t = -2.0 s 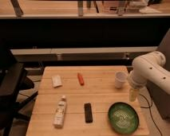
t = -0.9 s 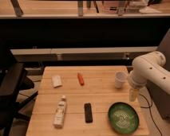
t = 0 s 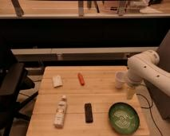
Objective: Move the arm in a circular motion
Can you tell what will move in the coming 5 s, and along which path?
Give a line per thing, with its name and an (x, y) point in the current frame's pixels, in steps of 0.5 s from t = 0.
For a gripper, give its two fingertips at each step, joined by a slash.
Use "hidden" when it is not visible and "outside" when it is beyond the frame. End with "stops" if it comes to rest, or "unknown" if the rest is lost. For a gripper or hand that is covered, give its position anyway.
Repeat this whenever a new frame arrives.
robot's right gripper: (128, 96)/(122, 78) (125, 95)/(120, 77) (123, 94)/(117, 76) (122, 93)/(115, 75) (120, 92)/(113, 75) (121, 91)/(113, 74) (122, 91)/(113, 74) stops

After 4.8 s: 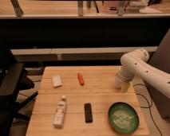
robot's right gripper: (123, 91)/(114, 74) (120, 86)/(115, 77) (118, 81)/(117, 80) (111, 80)/(110, 79) (110, 80)/(109, 79) (110, 81)/(109, 79) (107, 81)/(106, 80) (106, 82)/(105, 81) (102, 82)/(101, 81) (101, 83)/(100, 82) (101, 84)/(100, 83)

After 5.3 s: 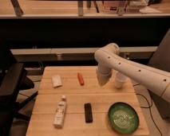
robot's right gripper: (101, 85)/(100, 83) (100, 85)/(99, 84) (99, 85)/(97, 84) (99, 85)/(98, 84) (99, 84)/(98, 83) (99, 83)/(98, 82) (100, 82)/(99, 81) (100, 82)/(99, 81) (100, 81)/(98, 80) (100, 80)/(99, 79) (101, 80)/(99, 79)

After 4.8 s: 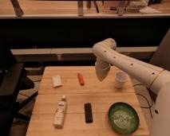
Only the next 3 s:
robot's right gripper: (100, 80)/(99, 79) (101, 79)/(100, 78) (104, 79)/(103, 78) stops

